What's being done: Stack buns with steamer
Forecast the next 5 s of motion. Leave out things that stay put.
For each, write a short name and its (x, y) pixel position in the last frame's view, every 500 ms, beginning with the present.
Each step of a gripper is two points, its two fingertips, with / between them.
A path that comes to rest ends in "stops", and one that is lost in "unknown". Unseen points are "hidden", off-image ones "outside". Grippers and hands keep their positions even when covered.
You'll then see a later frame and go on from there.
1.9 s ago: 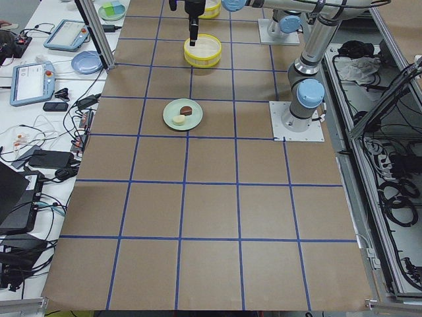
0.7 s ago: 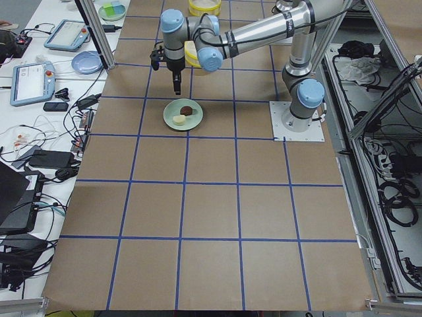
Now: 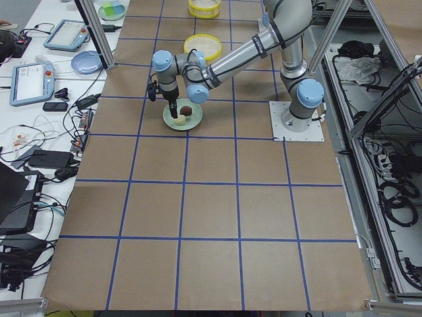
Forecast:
pale cream bun: (179, 120) (179, 120) (179, 120) (180, 107) (182, 90) (183, 74) (192, 56) (199, 49) (203, 49) (204, 51) (205, 52)
robot's left gripper: (176, 117)/(175, 104) (177, 124)/(175, 110) (179, 126)/(177, 113) (179, 123)/(179, 119) (175, 113)/(175, 111) (181, 84)/(181, 83) (192, 57)/(192, 56) (198, 50)/(198, 49) (203, 50)/(203, 49) (204, 53)/(203, 44) (205, 53)/(202, 42)
robot's right gripper: outside outside (201, 1)/outside (202, 1)/outside outside outside outside outside outside outside outside

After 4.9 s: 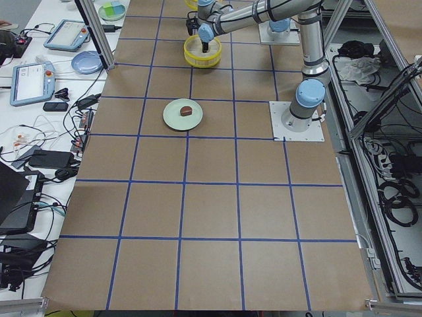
brown bun: (186, 110) (186, 110) (186, 110) (186, 110) (186, 110) (186, 110) (186, 110) (184, 108) (182, 106) (184, 85) (189, 54)
yellow steamer tier: (200, 1) (199, 5) (198, 8) (199, 19) (200, 27) (202, 33) (202, 38) stops
robot's left gripper: (205, 53)/(202, 42) (204, 52)/(202, 40) (195, 53)/(194, 40) (185, 68)/(186, 55) (180, 90)/(182, 76) (179, 108)/(181, 95) (184, 116)/(184, 103) (187, 116)/(187, 110) (183, 110)/(183, 108) (181, 91)/(181, 89) (190, 58)/(190, 57)
robot's right gripper: outside outside (198, 1)/outside (198, 12)/(198, 11) (200, 26)/(200, 25) (201, 30)/(201, 30) (202, 32)/(202, 31) (203, 32)/(203, 31) (200, 29)/(200, 24) (200, 8)/outside outside

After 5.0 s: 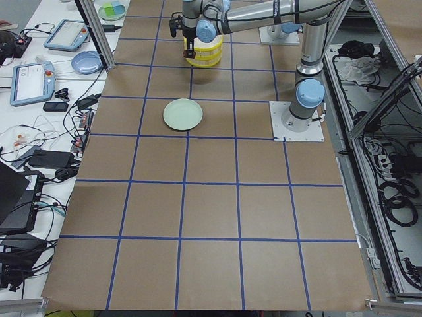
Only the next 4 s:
brown bun: (189, 54) (196, 46) (203, 38) (206, 42) stops
robot's left gripper: (190, 58)/(190, 56) (199, 43)/(198, 42) (206, 43)/(205, 39) (207, 44)/(204, 34) (201, 41)/(199, 29) (191, 50)/(191, 39) (190, 52)/(190, 39) (192, 42)/(193, 28) (193, 42)/(193, 28)

